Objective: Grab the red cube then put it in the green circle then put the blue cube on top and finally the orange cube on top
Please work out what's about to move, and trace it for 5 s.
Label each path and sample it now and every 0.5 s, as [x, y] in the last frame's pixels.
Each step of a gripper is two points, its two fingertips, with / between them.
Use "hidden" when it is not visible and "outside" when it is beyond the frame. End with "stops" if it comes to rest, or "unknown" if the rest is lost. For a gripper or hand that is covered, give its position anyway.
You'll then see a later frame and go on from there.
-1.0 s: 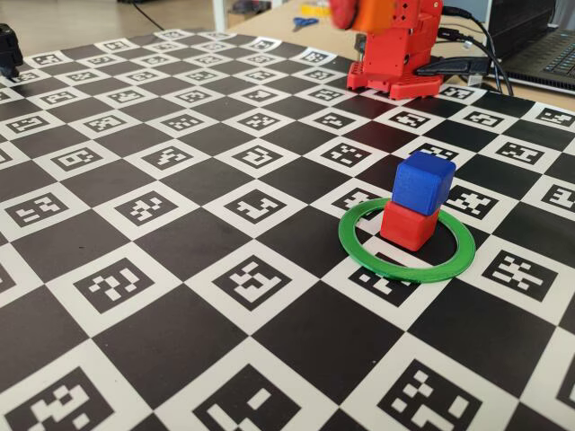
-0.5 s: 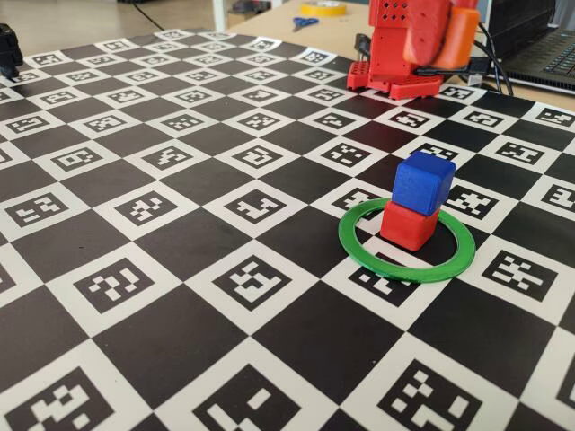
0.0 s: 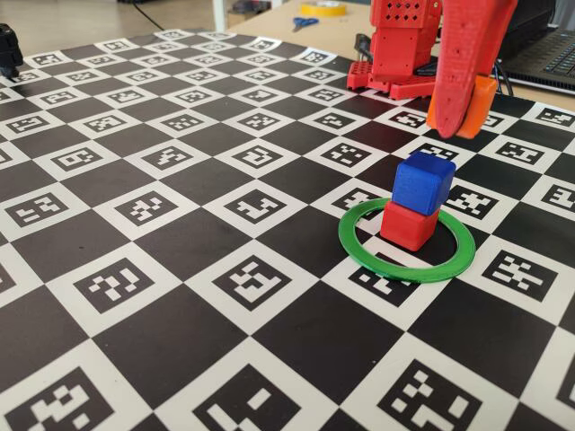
orange cube: [461, 105] [458, 112] [446, 121] [438, 131] [437, 140] stops
red robot gripper: [446, 137]/[464, 123] [440, 144]/[462, 128] [427, 152]/[453, 136] [418, 162]/[447, 145] [416, 171]/[445, 153] [404, 176]/[445, 154] [374, 182]/[445, 154] [374, 130]/[441, 117] [381, 77]/[438, 79] outside outside

